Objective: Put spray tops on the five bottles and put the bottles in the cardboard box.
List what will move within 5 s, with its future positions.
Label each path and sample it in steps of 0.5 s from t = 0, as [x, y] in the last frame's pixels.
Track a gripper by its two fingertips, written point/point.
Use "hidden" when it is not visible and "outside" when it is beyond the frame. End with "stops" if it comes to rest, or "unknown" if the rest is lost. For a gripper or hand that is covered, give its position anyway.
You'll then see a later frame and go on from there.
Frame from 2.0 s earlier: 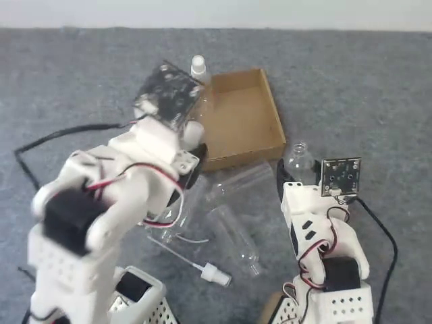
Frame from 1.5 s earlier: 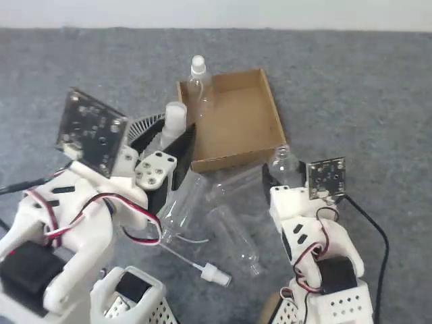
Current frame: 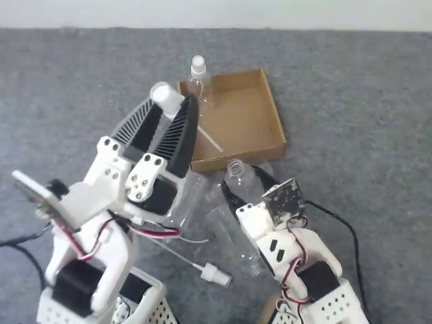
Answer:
white spray top: [177, 109] [192, 117] [199, 122] [217, 135] [221, 145] [224, 149] [227, 152] [231, 155] [229, 154] [225, 152] [231, 158]
clear plastic bottle: [244, 186] [240, 185] [240, 185] [241, 182] [243, 175] stops
left gripper: [161, 96]/[194, 95] [175, 103]/[206, 101] [185, 109]/[214, 107] [204, 121]/[232, 122] [210, 132]/[236, 134] [213, 137]/[239, 141] [216, 142]/[244, 147] [219, 147]/[248, 153] [217, 146]/[244, 152] [214, 145]/[238, 148] [217, 153]/[248, 160]
right gripper: [223, 180]/[252, 165] [218, 178]/[246, 163] [217, 179]/[244, 162] [218, 179]/[247, 158] [219, 175]/[244, 149] [219, 174]/[244, 146] [220, 173]/[245, 146] [220, 173]/[246, 146] [220, 173]/[245, 147] [219, 173]/[244, 147] [218, 168]/[245, 147]

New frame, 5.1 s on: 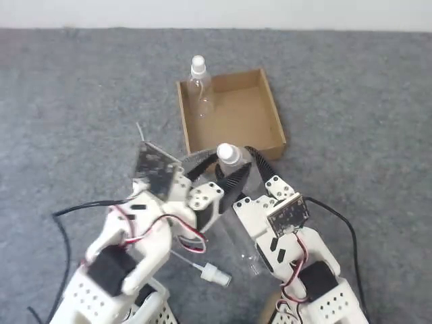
white spray top: [233, 159] [234, 159] [238, 157] [242, 155] [240, 157] [234, 162] [228, 167] [232, 174] [235, 180] [238, 187] [238, 187]
clear plastic bottle: [246, 175] [244, 176] [249, 174] [253, 173] [250, 174] [242, 178] [234, 182] [232, 181] [230, 179] stops
left gripper: [218, 155]/[251, 163] [208, 147]/[252, 171] [179, 138]/[208, 153] [151, 129]/[164, 135] [155, 131]/[162, 134] [183, 141]/[188, 144] [210, 151]/[215, 153] [204, 151]/[210, 153] [199, 150]/[206, 152] [193, 149]/[202, 152] [134, 134]/[141, 135]
right gripper: [217, 167]/[245, 146] [221, 165]/[249, 148] [224, 164]/[253, 147] [228, 162]/[258, 146] [225, 166]/[254, 148] [219, 173]/[246, 151] [212, 180]/[238, 155] [211, 180]/[238, 156] [211, 179]/[237, 158] stops

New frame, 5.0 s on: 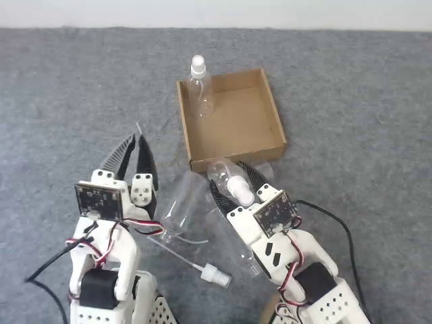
white spray top: [238, 187] [240, 189] [248, 186] [246, 172] [213, 137] [198, 118] [198, 101] [200, 98] [200, 95] [200, 91] [201, 89]
clear plastic bottle: [227, 178] [231, 180] [236, 173] [234, 162] [212, 139] [202, 128] [203, 116] [205, 114] [205, 112] [205, 109] [206, 108]
left gripper: [134, 134]/[141, 135] [111, 144]/[117, 143] [112, 144]/[119, 144] [112, 144]/[119, 144] [109, 145]/[116, 144] [97, 146]/[103, 146] stops
right gripper: [211, 180]/[237, 161] [214, 183]/[240, 165] [217, 175]/[244, 154] [215, 163]/[244, 140] [193, 140]/[221, 120] [180, 123]/[215, 110] [182, 110]/[217, 103] [184, 107]/[218, 102] [187, 107]/[219, 101] [189, 108]/[220, 101] [190, 109]/[220, 102]

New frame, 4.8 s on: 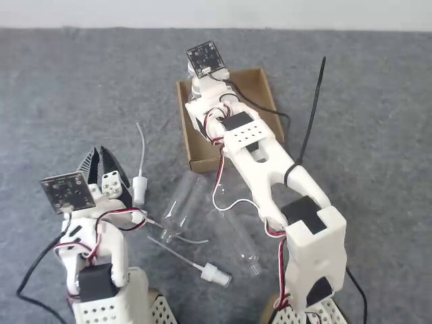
right gripper: [190, 108]/[220, 101] [191, 110]/[221, 103] [191, 112]/[221, 104] [192, 117]/[224, 107] [194, 123]/[229, 110] [198, 129]/[233, 115] [196, 148]/[230, 131] [205, 176]/[238, 156] [212, 209]/[243, 188] [216, 228]/[246, 206] [220, 242]/[247, 221]

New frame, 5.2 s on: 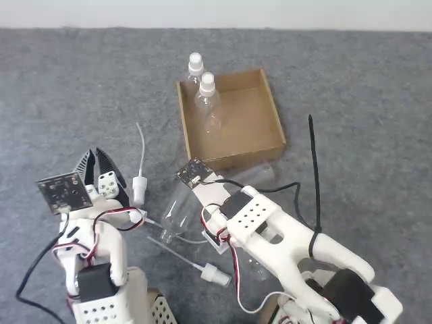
clear plastic bottle: [238, 244] [238, 247] [243, 234] [254, 218] [268, 201] [280, 194] [299, 188] [303, 192] [302, 195] stops
right gripper: [221, 247]/[247, 227] [222, 248]/[246, 230] [229, 234]/[254, 219] [240, 212]/[269, 212] [257, 189]/[284, 200] [275, 179]/[296, 200] [297, 172]/[313, 197] [301, 173]/[318, 202] [297, 171]/[320, 206] [296, 172]/[322, 205] [296, 173]/[325, 202]

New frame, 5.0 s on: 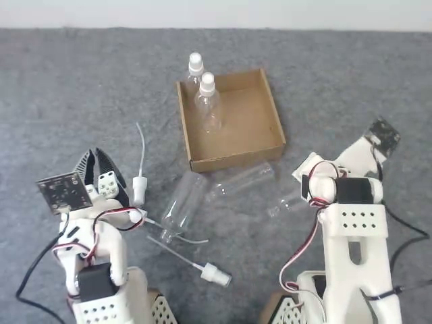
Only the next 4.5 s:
clear plastic bottle: [305, 195] [305, 195] [305, 195] [305, 195] [305, 195] [306, 199] [307, 204] [308, 209] [308, 216] [314, 215]
right gripper: [296, 173]/[325, 202] [297, 187]/[326, 193] [299, 200]/[327, 184] [299, 209]/[318, 176] [296, 219]/[302, 181] [297, 220]/[302, 186] [297, 222]/[303, 190] [297, 224]/[304, 193] [296, 228]/[305, 198] [294, 221]/[312, 196]

